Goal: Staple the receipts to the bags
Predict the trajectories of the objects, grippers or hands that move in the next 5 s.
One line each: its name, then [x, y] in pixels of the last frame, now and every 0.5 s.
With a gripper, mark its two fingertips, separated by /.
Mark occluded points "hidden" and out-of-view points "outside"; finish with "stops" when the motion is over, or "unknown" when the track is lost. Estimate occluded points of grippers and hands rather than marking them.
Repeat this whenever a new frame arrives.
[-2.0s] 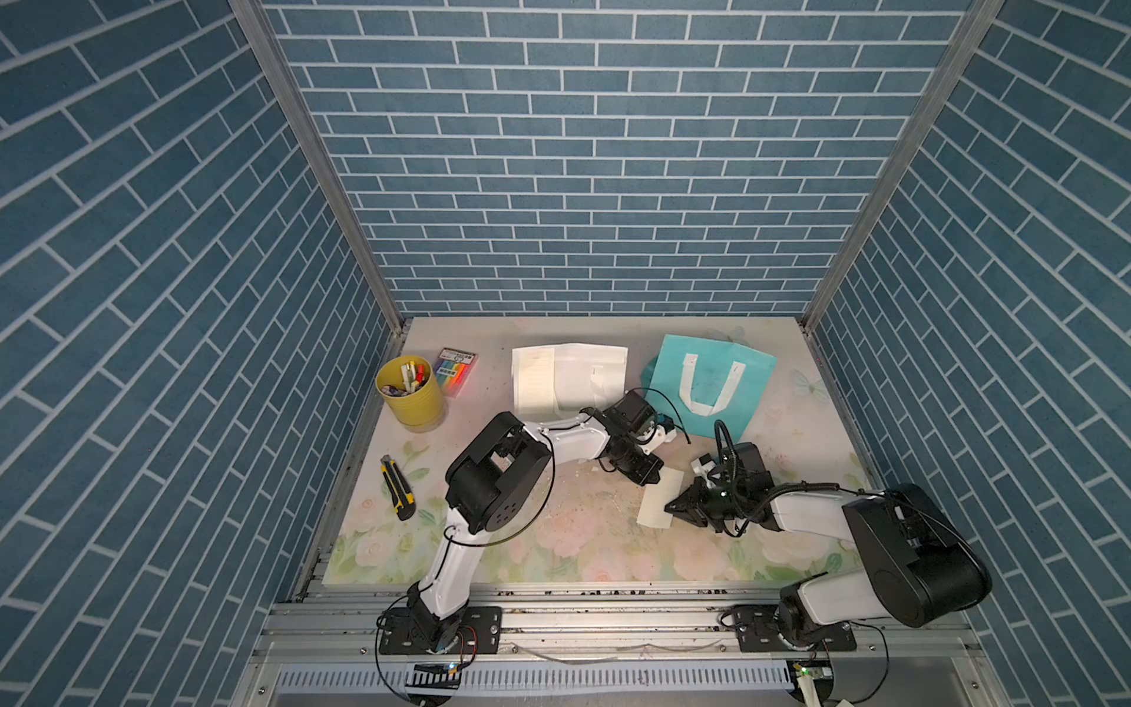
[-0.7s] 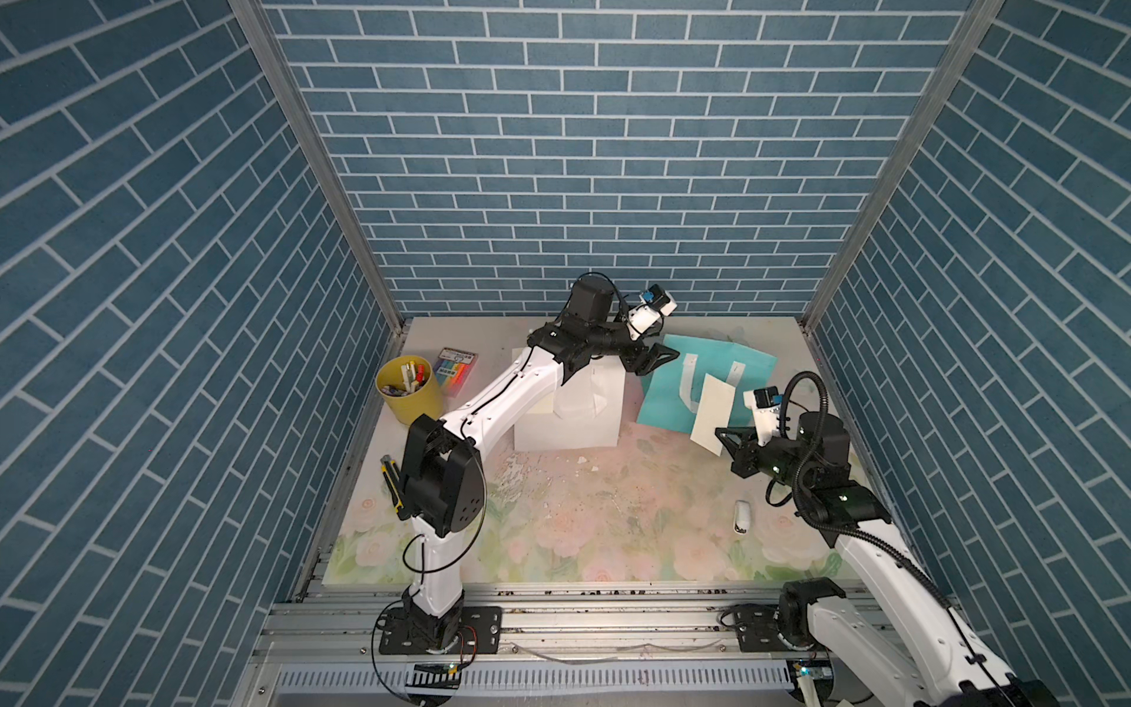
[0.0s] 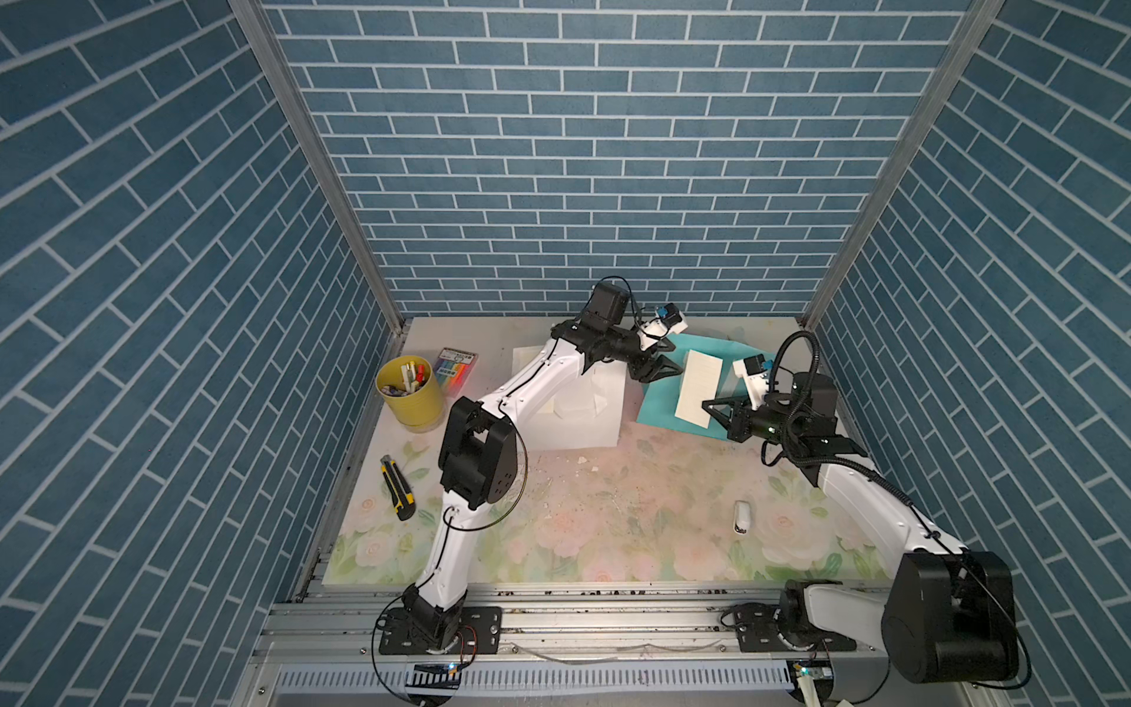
cream paper receipt: [698, 389] [699, 388] [696, 391] [692, 385] [684, 378] stops
robot's right gripper: [704, 403]/[705, 403] [706, 402]/[706, 402] [705, 405]/[705, 405] [700, 397]/[700, 396] [690, 389]/[690, 389] [685, 387]/[685, 387] [684, 389]/[684, 388] [683, 390]/[683, 389] [682, 390]/[683, 390] [710, 399]/[729, 398] [734, 486]/[762, 496]

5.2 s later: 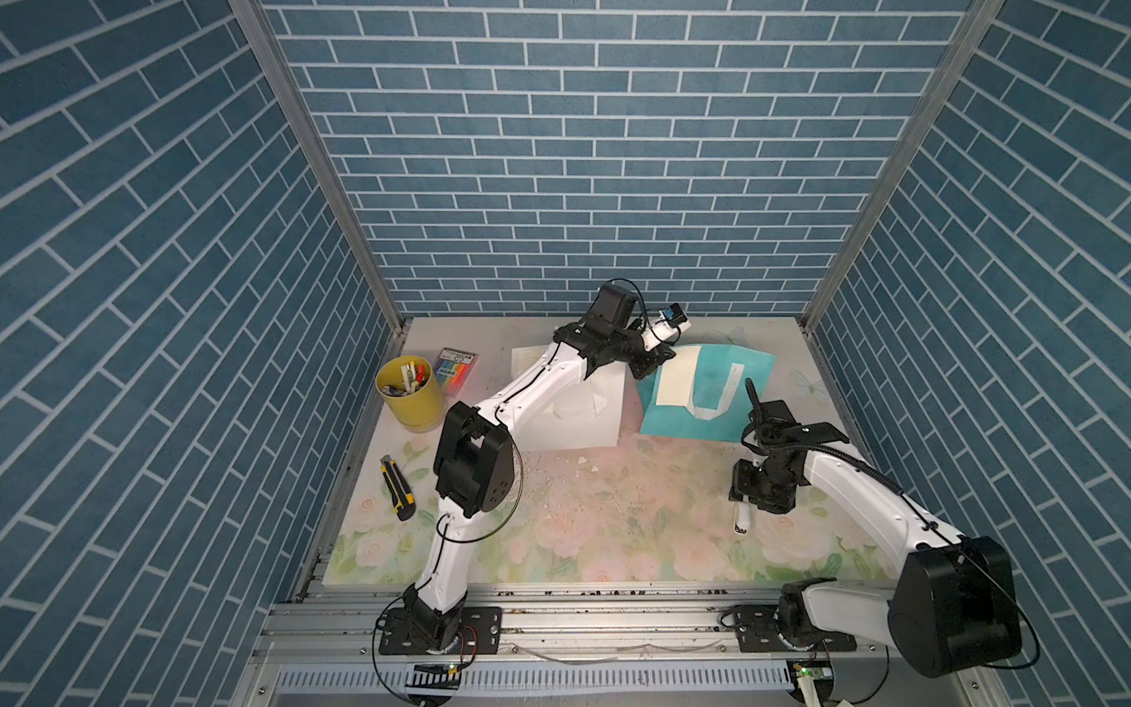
small white stapler: [742, 516] [742, 516] [739, 494] [728, 426] [718, 358] [709, 335] [700, 341] stops
robot's right gripper: [732, 497]/[759, 505] [734, 504]/[756, 511] [736, 507]/[746, 510] [733, 420]/[743, 421] [705, 351]/[714, 348] [696, 325]/[705, 323] [689, 333]/[697, 330] stops

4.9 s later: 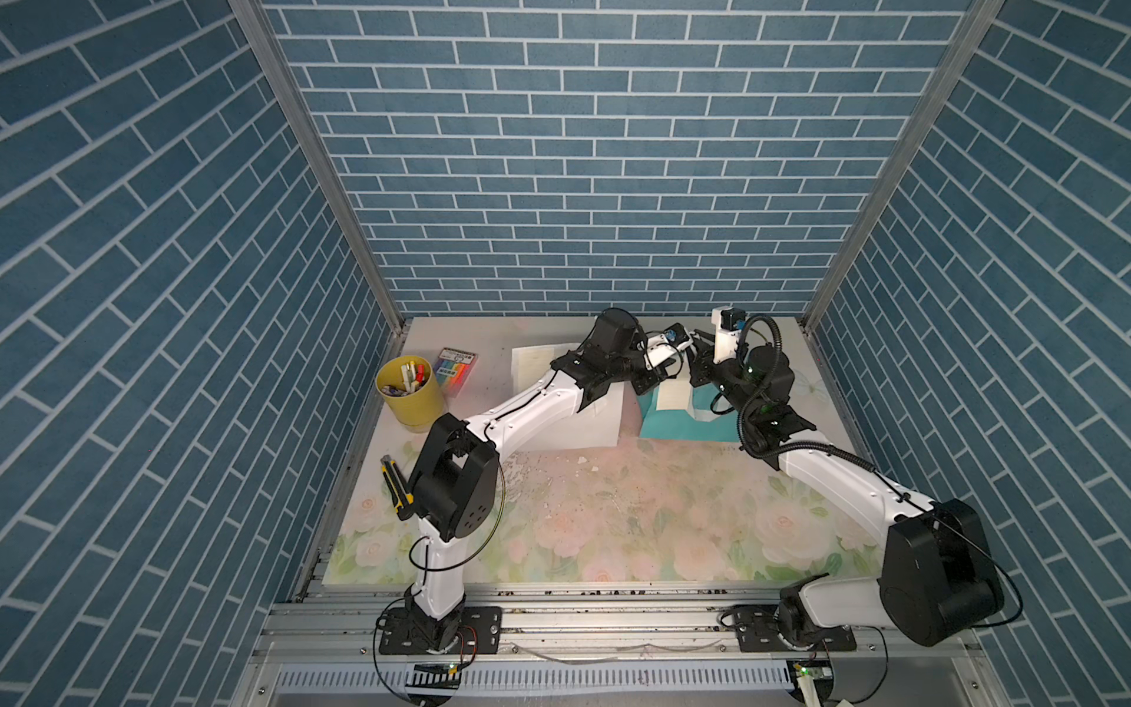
small white stapler: [696, 341] [696, 341] [708, 344] [719, 347] [726, 351] [716, 354] [706, 357] [699, 359] stops
robot's right gripper: [684, 334]/[693, 332] [683, 335]/[693, 333] [680, 336]/[695, 333] [709, 326]/[739, 317] [702, 370]/[715, 332] [697, 373]/[701, 336] [692, 375]/[693, 341] [687, 380]/[686, 349] [686, 372]/[686, 361] [687, 377]/[692, 352] [685, 371]/[708, 355]

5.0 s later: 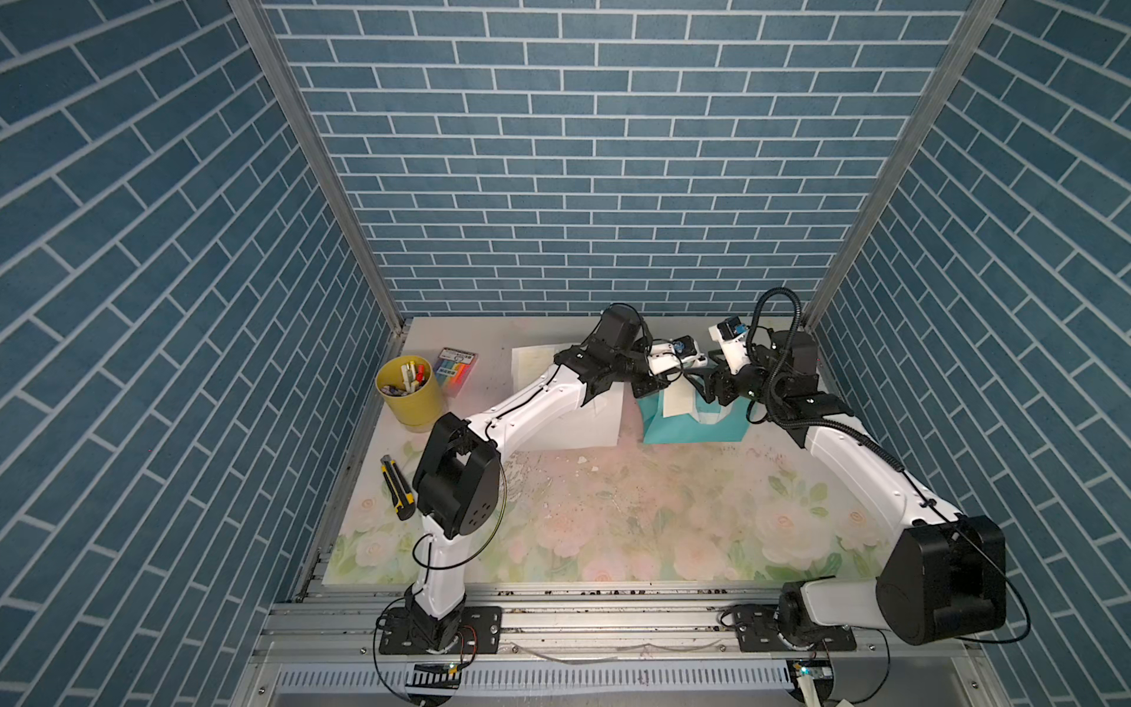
small white stapler: [696, 362] [701, 355] [723, 344] [738, 416] [734, 476] [727, 512] stops
robot's left gripper: [677, 368]/[678, 370] [674, 368]/[675, 370] [675, 362]/[678, 371] [652, 316]/[678, 356] [598, 319]/[632, 358] [539, 364]/[577, 398] [533, 371]/[571, 405] [460, 347]/[509, 370] [418, 430]/[466, 428] [427, 434]/[472, 427] [438, 414]/[482, 413]
robot's right gripper: [685, 372]/[708, 355] [692, 355]/[700, 353] [716, 334]/[725, 331] [734, 402]/[743, 399] [727, 492]/[737, 493] [721, 507]/[732, 508] [713, 497]/[734, 499] [763, 398]/[813, 408] [786, 434]/[834, 451] [778, 433]/[824, 448] [762, 429]/[807, 438]

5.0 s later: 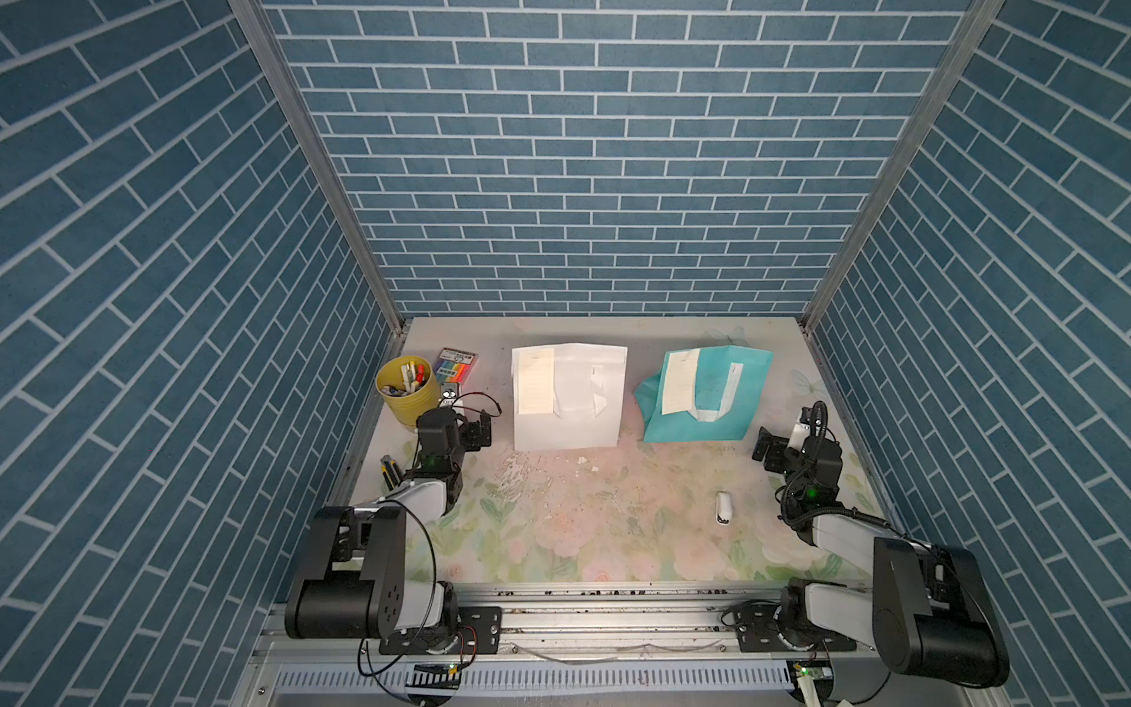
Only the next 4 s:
robot's left gripper: [438, 414]/[482, 413] [449, 414]/[491, 418] [449, 414]/[492, 417] [448, 414]/[491, 417] [448, 414]/[491, 417] [448, 414]/[491, 417] [463, 415]/[476, 416] [448, 414]/[491, 417] [448, 414]/[491, 417]
robot's right gripper: [762, 429]/[807, 438] [747, 421]/[790, 423] [751, 418]/[794, 423] [767, 417]/[811, 427] [767, 417]/[812, 427] [768, 417]/[812, 427] [787, 421]/[793, 422] [768, 416]/[812, 427] [768, 416]/[812, 427]

